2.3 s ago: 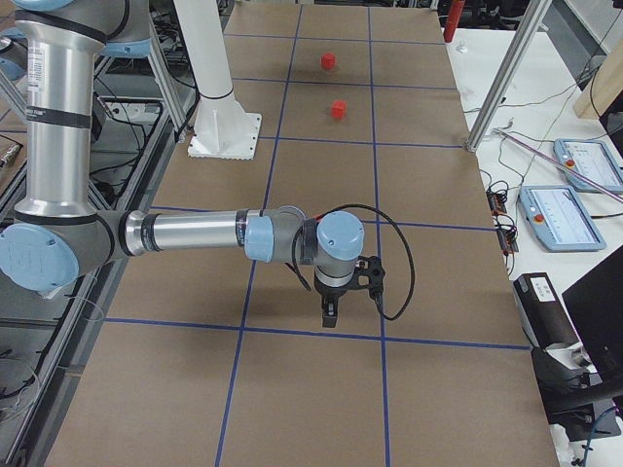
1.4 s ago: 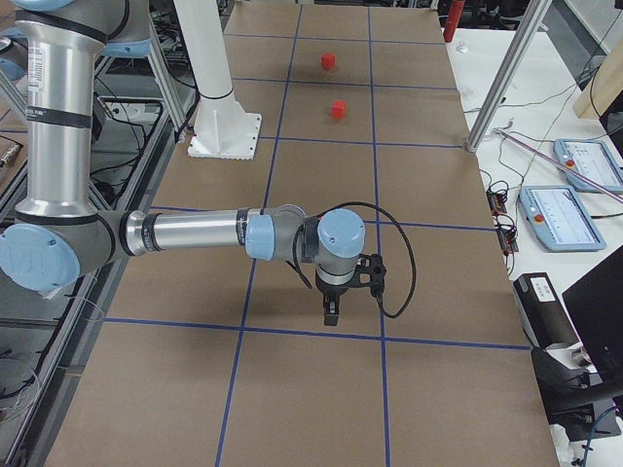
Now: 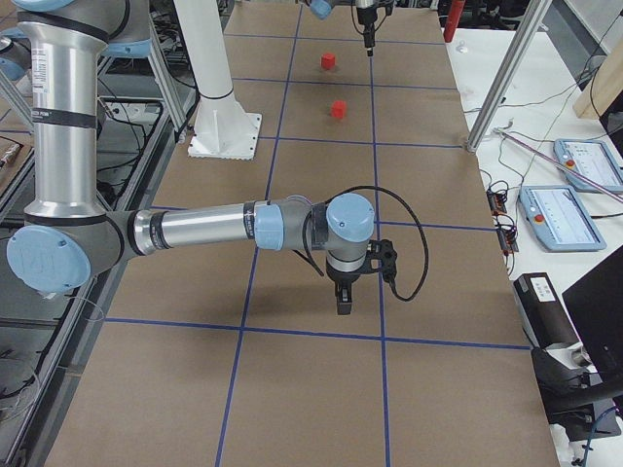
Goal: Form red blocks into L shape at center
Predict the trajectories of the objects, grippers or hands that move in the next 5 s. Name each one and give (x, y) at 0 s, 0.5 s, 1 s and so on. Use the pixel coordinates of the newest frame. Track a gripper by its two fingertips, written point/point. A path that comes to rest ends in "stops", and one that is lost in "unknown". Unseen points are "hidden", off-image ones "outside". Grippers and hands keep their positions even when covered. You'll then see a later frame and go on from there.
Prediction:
red block: (338, 109) (338, 109) (338, 109) (338, 109) (340, 110) (343, 110) (350, 114) (368, 126) (366, 131) (363, 133) (361, 136)
robot's left gripper: (372, 46)/(369, 55) (353, 79)/(348, 91) (347, 91)/(342, 103) (345, 96)/(340, 109) (340, 103)/(335, 115) (340, 106)/(337, 113) (352, 111)/(351, 118) (369, 122)/(368, 130) (366, 127)/(366, 135) (362, 131)/(361, 139) (359, 132)/(359, 141)

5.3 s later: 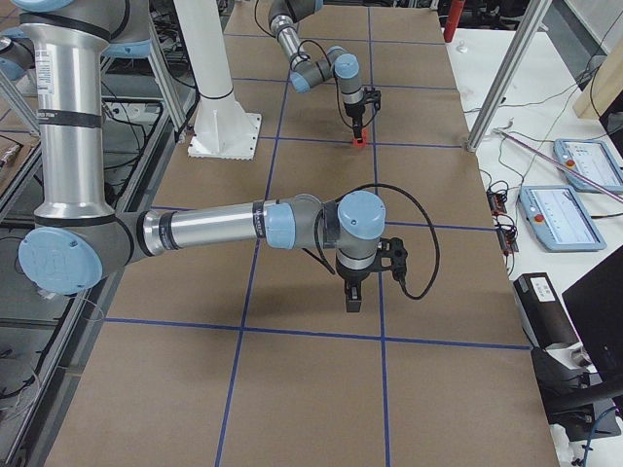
red block: hidden hidden hidden (320, 225) (320, 225) (320, 225) (320, 225) (320, 225) (321, 224) (325, 217) (330, 210)
robot's left gripper: (360, 128)/(359, 141) (371, 112)/(372, 125) (374, 86)/(375, 97) (374, 69)/(375, 79) stops
robot's right gripper: (349, 271)/(351, 305) (352, 259)/(356, 291) (351, 207)/(359, 231) (340, 191)/(346, 214) (324, 202)/(330, 223) (313, 211)/(319, 232) (308, 214)/(314, 234) (309, 218)/(313, 232) (309, 218)/(313, 233) (313, 219)/(317, 235) (320, 217)/(324, 229)

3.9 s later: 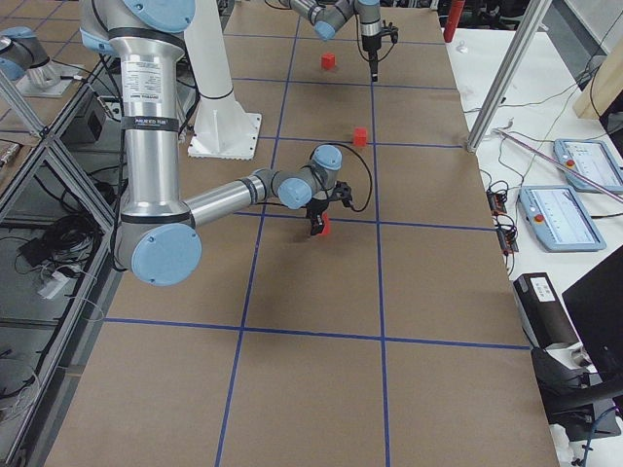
red block: (320, 225) (325, 218) (330, 210) (334, 196) (336, 165) (338, 134) (340, 123) (343, 128) (346, 134) stops
robot's left gripper: (373, 71)/(373, 80) (373, 71)/(373, 81) (373, 71)/(373, 81) (374, 66)/(374, 76) (373, 46)/(371, 57) (371, 42)/(369, 51) stops
robot's right gripper: (309, 218)/(313, 233) (312, 219)/(317, 235) (318, 218)/(322, 231) (332, 191)/(336, 203) (335, 137)/(338, 147) (333, 117)/(333, 126) (337, 123)/(338, 132) (339, 130)/(340, 138) (343, 132)/(344, 141) stops

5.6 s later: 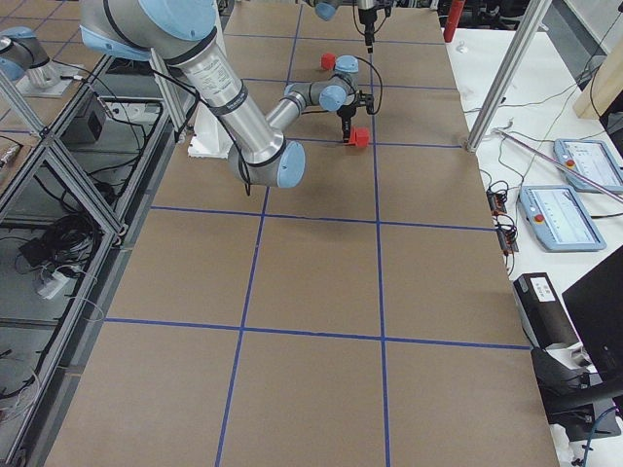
robot's left gripper: (371, 42)/(369, 51) (371, 42)/(369, 52) (371, 42)/(370, 52) (371, 42)/(369, 51) (357, 35)/(356, 45) (345, 33)/(342, 42) (338, 47)/(332, 57) (335, 47)/(327, 57) (333, 48)/(325, 58) (333, 52)/(325, 62) (333, 54)/(325, 64)
robot's right gripper: (345, 133)/(346, 142) (348, 133)/(348, 141) (349, 131)/(350, 143) (352, 127)/(353, 142) (361, 129)/(362, 145) (360, 141)/(362, 158) (360, 144)/(362, 161) stops

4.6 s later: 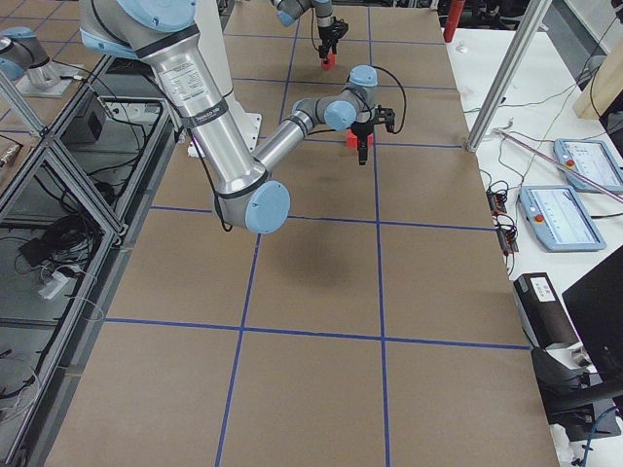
red block: (328, 61) (332, 61) (336, 60) (340, 60) (348, 76) (355, 91) hidden hidden hidden hidden hidden
robot's left gripper: (333, 53)/(325, 63) (333, 55)/(325, 64) (330, 58)/(326, 63) (343, 57)/(343, 63) (354, 64)/(362, 69) (351, 90)/(361, 93) (352, 108)/(364, 111) (359, 109)/(371, 110) (365, 115)/(377, 115) (363, 118)/(375, 118) (357, 123)/(369, 123)
robot's right gripper: (361, 146)/(362, 164) (361, 146)/(362, 164) (362, 145)/(363, 163) (367, 148)/(368, 166) (370, 160)/(375, 179) (366, 167)/(373, 186) stops

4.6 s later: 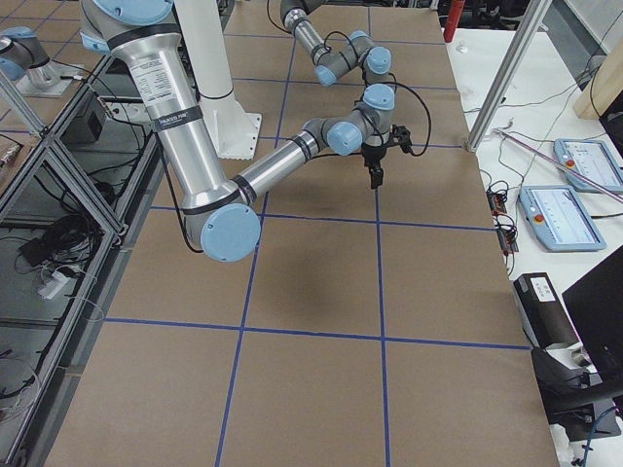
robot's left gripper: (362, 119)/(374, 119) (356, 123)/(368, 124) (355, 124)/(367, 124) stops

